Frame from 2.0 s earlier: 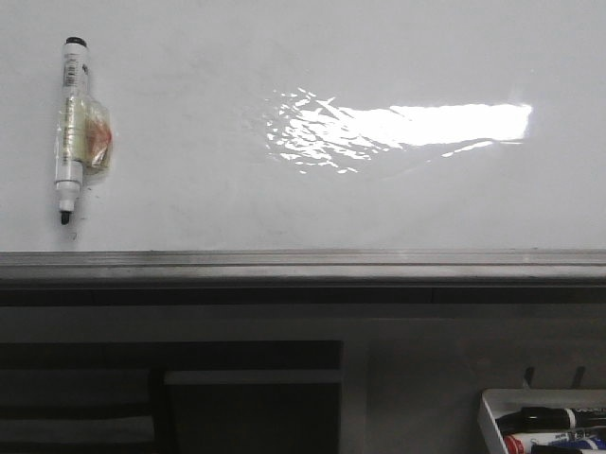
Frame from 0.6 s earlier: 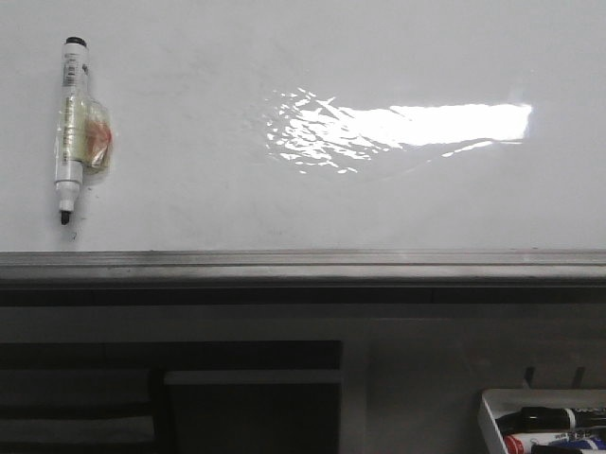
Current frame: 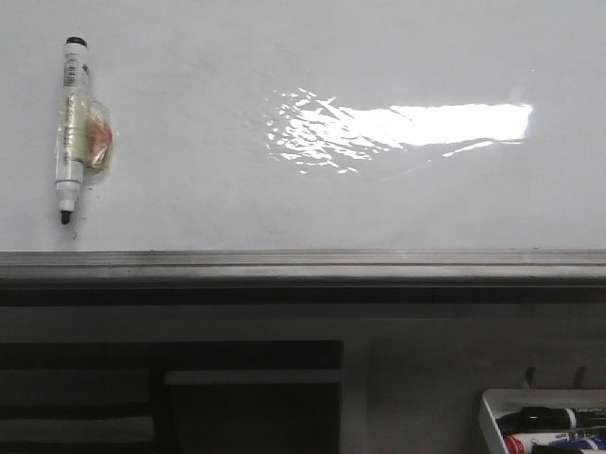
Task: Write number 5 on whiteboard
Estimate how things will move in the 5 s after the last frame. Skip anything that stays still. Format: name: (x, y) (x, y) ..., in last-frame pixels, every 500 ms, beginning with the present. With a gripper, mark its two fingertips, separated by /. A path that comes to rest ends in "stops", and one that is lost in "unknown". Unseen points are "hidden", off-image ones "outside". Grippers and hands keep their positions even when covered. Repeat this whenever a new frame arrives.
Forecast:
white marker with taped red magnet: (79, 130) (79, 130) (79, 130) (79, 130) (79, 130) (78, 129) (77, 129) (77, 129) (77, 129) (84, 132) (101, 140)
left gripper: outside outside outside outside outside outside outside outside outside (56, 95)/(13, 51) (82, 141)/(46, 106)

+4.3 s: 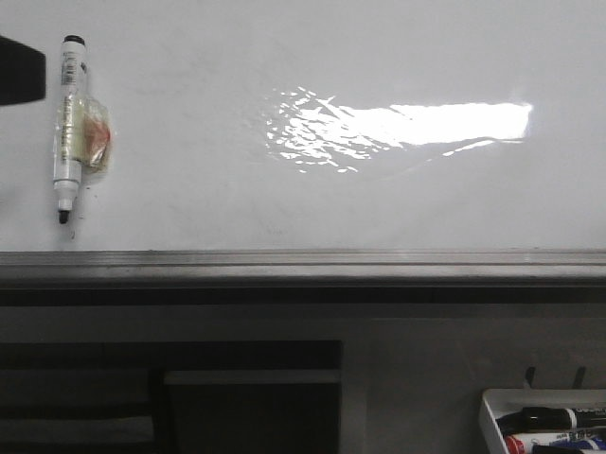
white marker with taped red magnet: (77, 129) (94, 137) (112, 144) (130, 152) (210, 117) (225, 149) (230, 164) (250, 127) (292, 58) (308, 98) (296, 173)
left gripper: (45, 77)/(0, 28) (71, 122)/(33, 84) (97, 168)/(66, 139) (123, 214)/(98, 195) (184, 191)/(163, 157) (195, 218)/(176, 177) (202, 234)/(187, 182) (168, 200)/(143, 135) (80, 102)/(41, 43) (29, 38)/(0, 0) (29, 39)/(0, 0)
right gripper: outside outside outside outside (563, 159)/(604, 147) (317, 135)/(384, 129) (215, 131)/(275, 128) (241, 95)/(280, 96) (288, 20)/(323, 24) (299, 64)/(332, 67) (286, 142)/(321, 140)

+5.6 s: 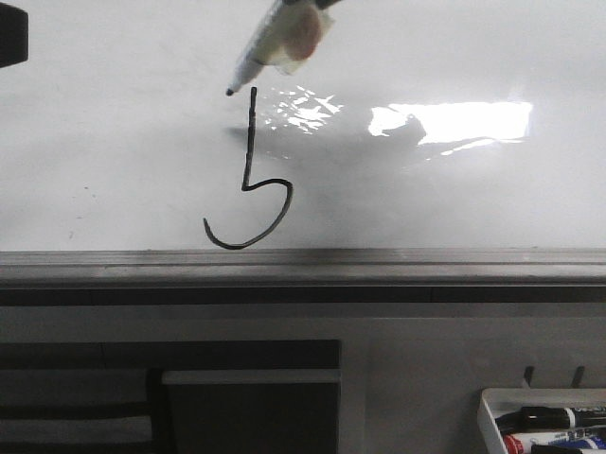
white marker with taped red magnet: (284, 26) (324, 23) (364, 20) (346, 31) (289, 50) (240, 64) (218, 51) (197, 38) (117, 106) (108, 129) (108, 131)
left gripper: (27, 36)/(0, 0) (27, 35)/(0, 0) (27, 34)/(0, 0) (77, 63)/(48, 19) (161, 112)/(129, 50) (224, 148)/(191, 77) (210, 133)/(178, 88) (195, 117)/(166, 99) (124, 164)/(100, 80) (130, 184)/(111, 90) outside
right gripper: (280, 0)/(316, 0) (320, 0)/(355, 0) (360, 0)/(394, 0) (342, 3)/(379, 4) (286, 9)/(328, 11) (245, 12)/(293, 15) (267, 6)/(319, 7) (289, 0)/(346, 0) outside outside outside

